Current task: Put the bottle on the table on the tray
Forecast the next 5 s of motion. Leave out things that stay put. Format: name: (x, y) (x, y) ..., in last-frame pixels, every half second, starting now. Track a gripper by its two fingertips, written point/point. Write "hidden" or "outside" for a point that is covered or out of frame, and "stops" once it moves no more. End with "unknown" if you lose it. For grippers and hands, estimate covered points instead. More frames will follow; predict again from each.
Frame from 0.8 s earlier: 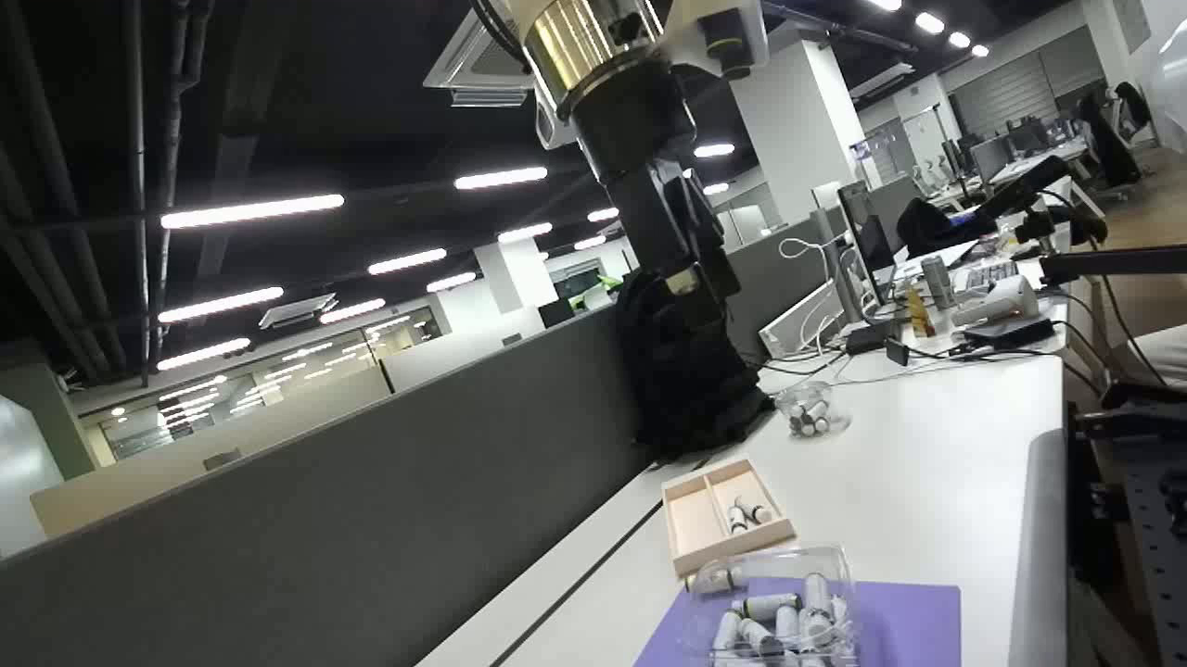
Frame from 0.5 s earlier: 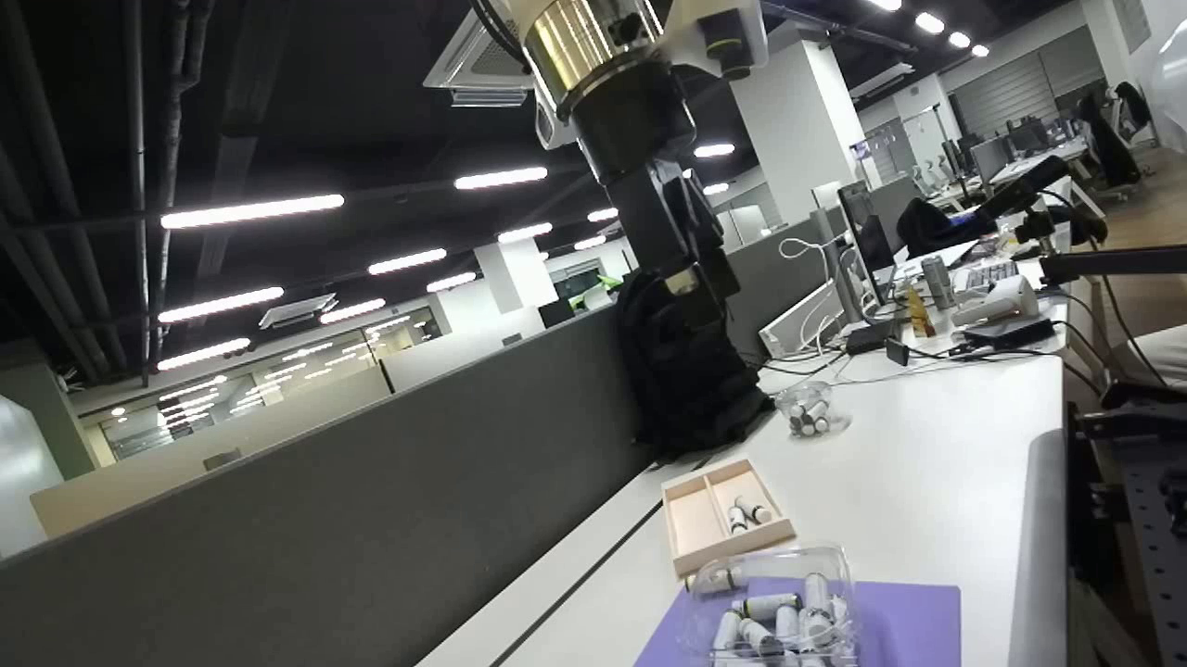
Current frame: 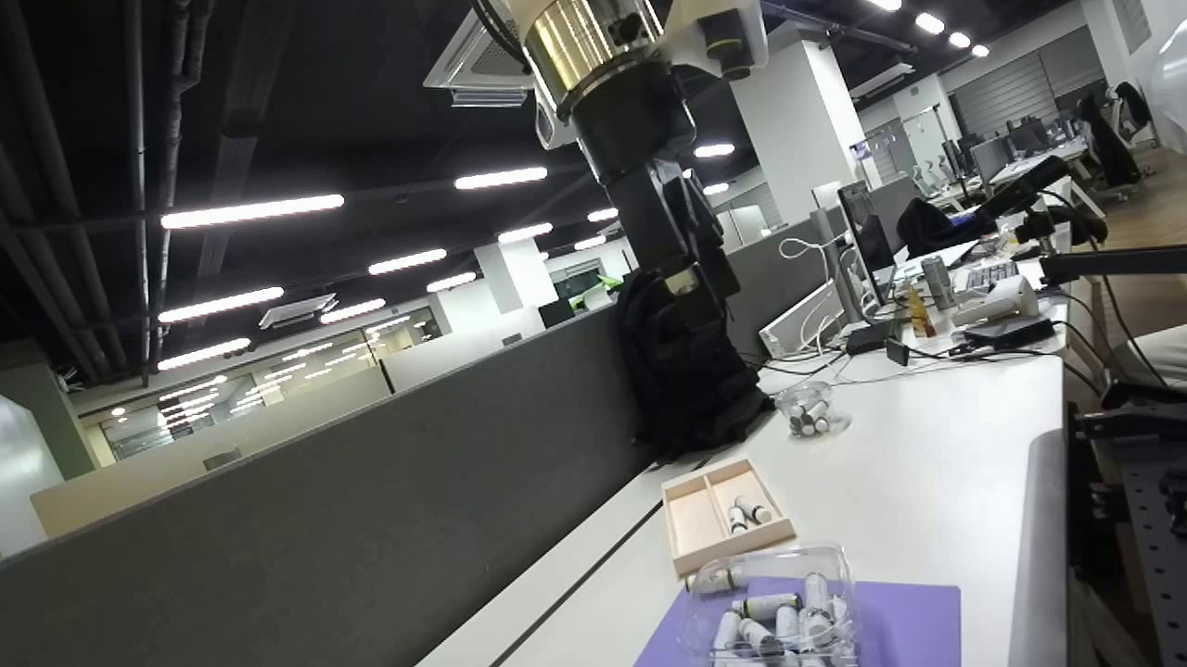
black robot gripper: (701, 324)/(733, 291) (669, 347)/(706, 315) (636, 371)/(679, 339) (646, 414)/(692, 382) (653, 424)/(699, 393) (666, 476)/(707, 440) (679, 528)/(715, 487) (684, 565)/(723, 522) (687, 585)/(729, 542) (698, 588)/(731, 559) (708, 583)/(725, 568)

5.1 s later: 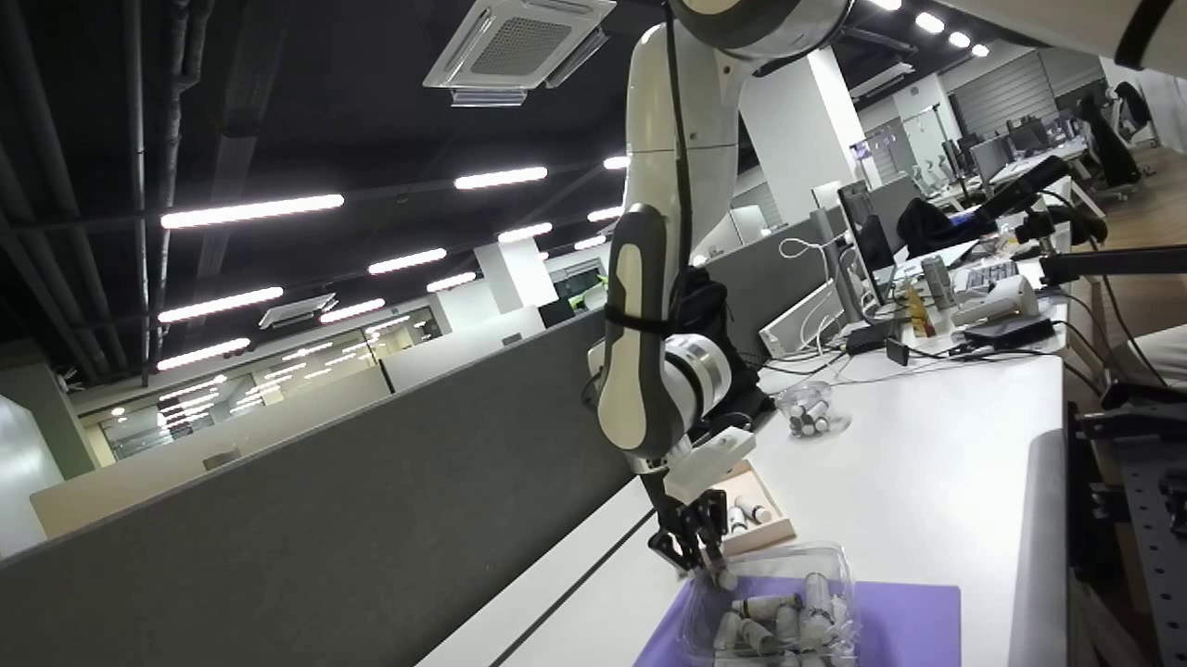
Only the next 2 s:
small white bottle: (718, 574) (684, 523) (702, 500) (705, 509) (700, 531)
black robot gripper: (709, 582)/(723, 569) (675, 530)/(691, 519) (693, 505)/(710, 498) (695, 514)/(714, 508) (686, 522)/(711, 514)

